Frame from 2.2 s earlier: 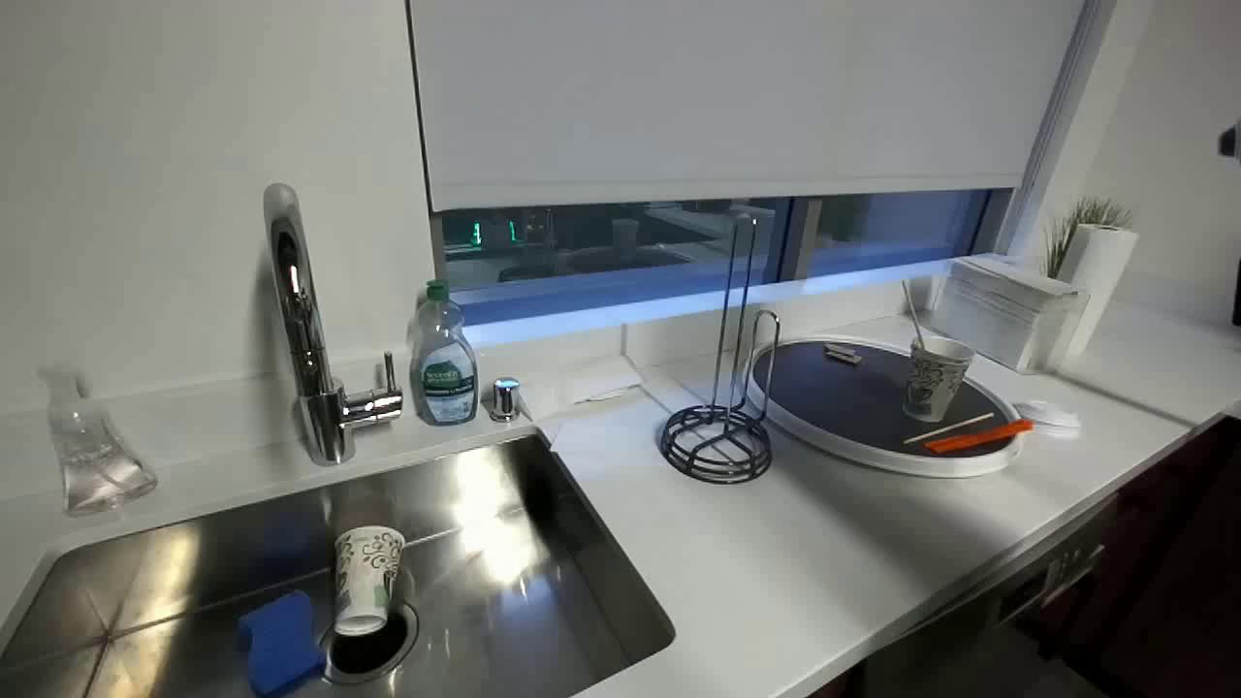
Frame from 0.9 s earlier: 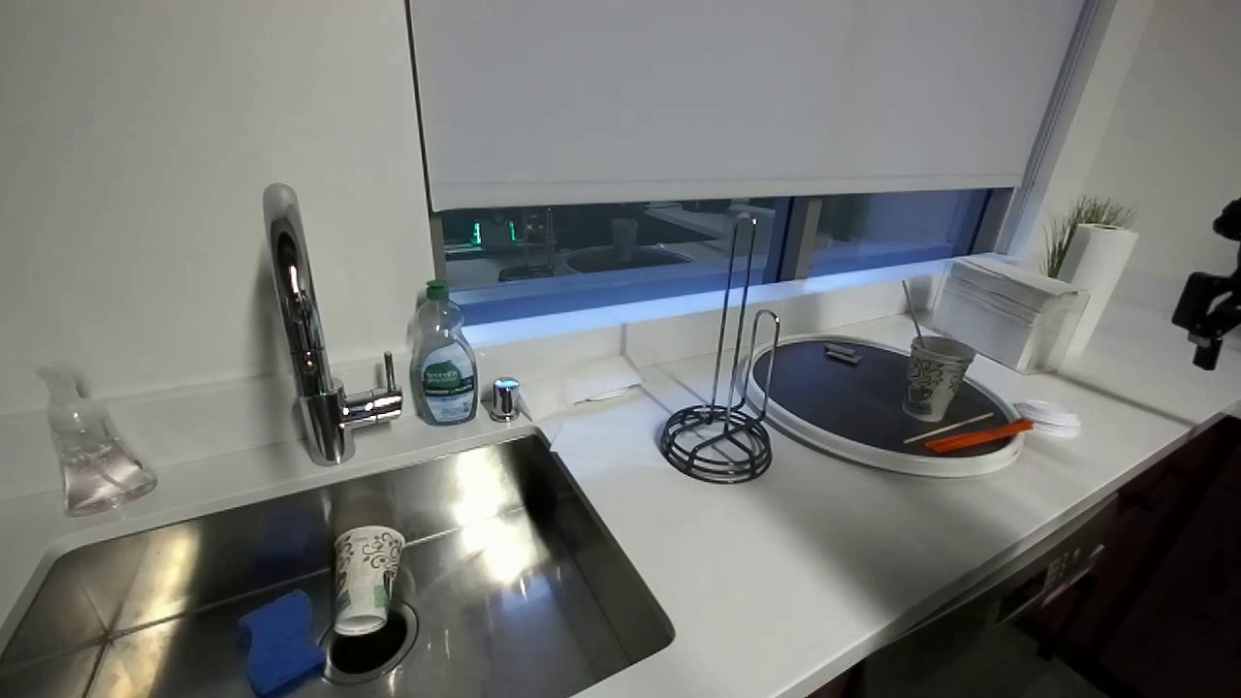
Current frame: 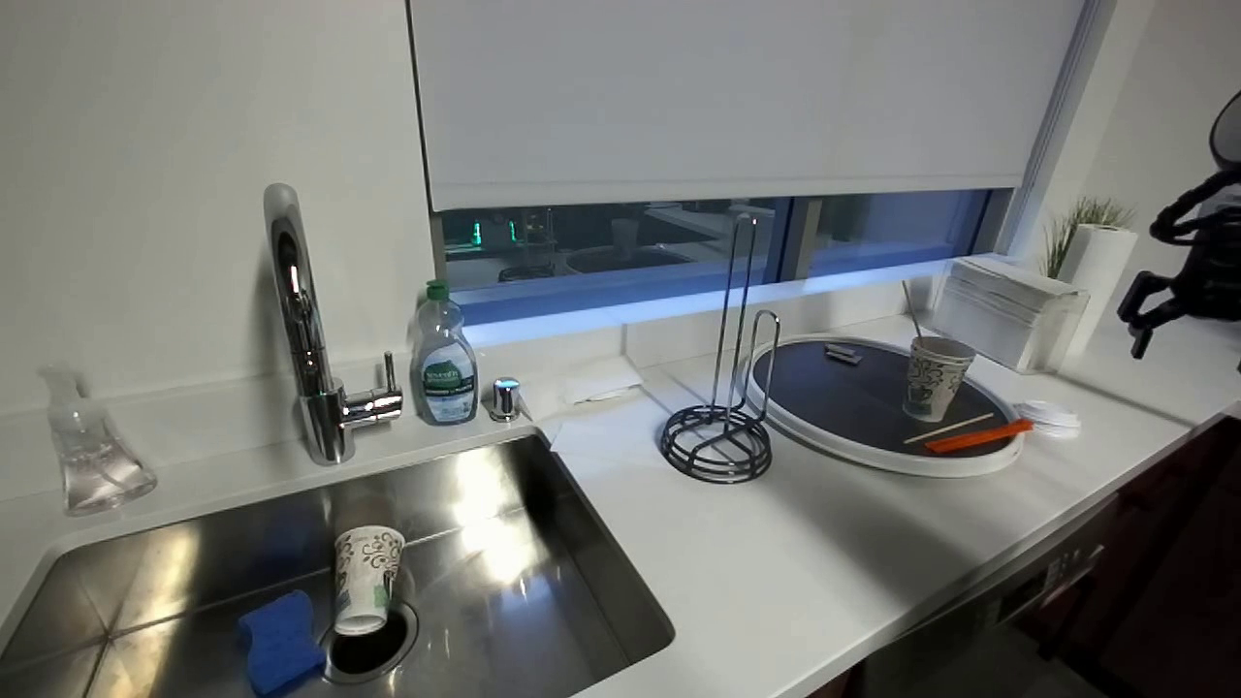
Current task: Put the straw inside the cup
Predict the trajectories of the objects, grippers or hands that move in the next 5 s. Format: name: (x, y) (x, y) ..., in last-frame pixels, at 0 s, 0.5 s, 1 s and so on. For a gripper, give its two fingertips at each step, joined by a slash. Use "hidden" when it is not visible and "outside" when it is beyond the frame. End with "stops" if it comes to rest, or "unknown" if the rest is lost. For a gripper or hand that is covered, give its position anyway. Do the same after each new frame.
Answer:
gripper: outside/(1140, 357) (1168, 395)/(1083, 370) (1117, 405)/(1046, 377) (1075, 407)/(1011, 377) (1051, 417)/(989, 387) (1043, 420)/(982, 392) (1034, 418)/(976, 390) (1015, 421)/(960, 392) (994, 421)/(955, 400) (977, 418)/(969, 414) (979, 415)/(976, 413)

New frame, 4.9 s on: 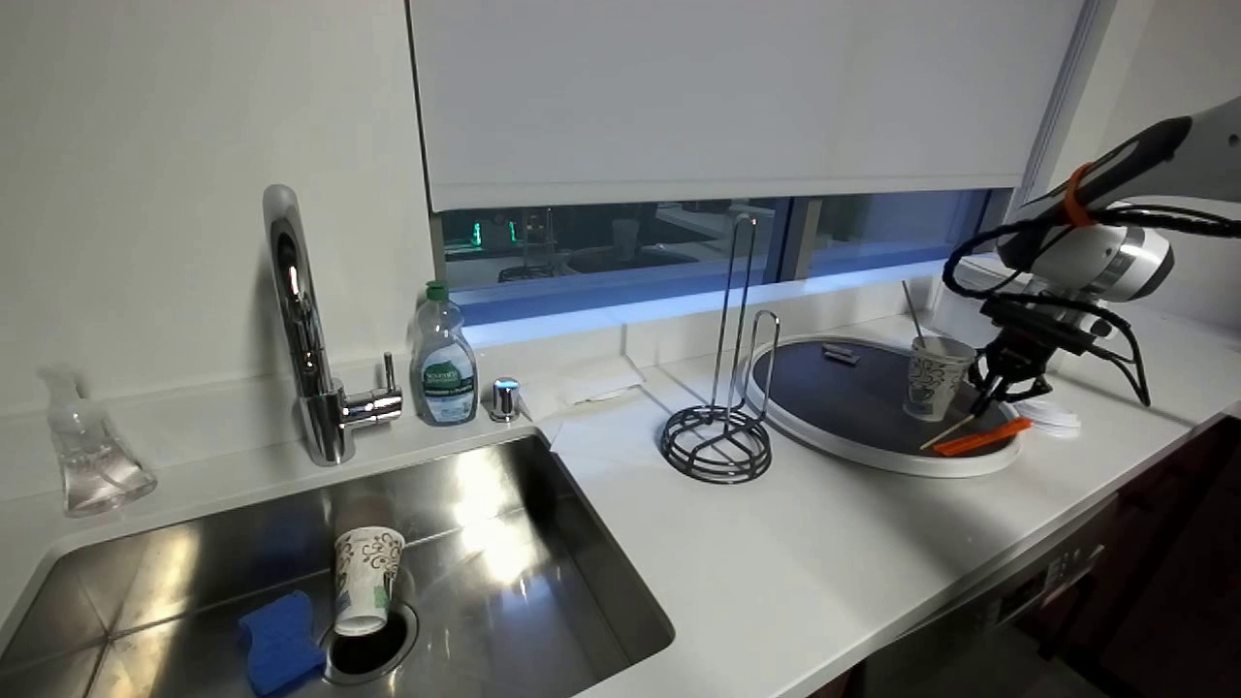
thin tan straw: (956, 427) (978, 407) (1028, 388) (1049, 355) (1054, 308) (1028, 270) (994, 276) (977, 303) (964, 327) (958, 333) (954, 337)
gripper: (978, 416)/(976, 414) (1001, 393)/(998, 391) (1055, 364)/(1052, 362) (1078, 324)/(1074, 323) (1087, 272)/(1084, 270) (1073, 223)/(1070, 221) (1033, 224)/(1030, 222) (1013, 262)/(1010, 261) (997, 279)/(992, 276) (1007, 281)/(972, 267) (1020, 283)/(966, 262)

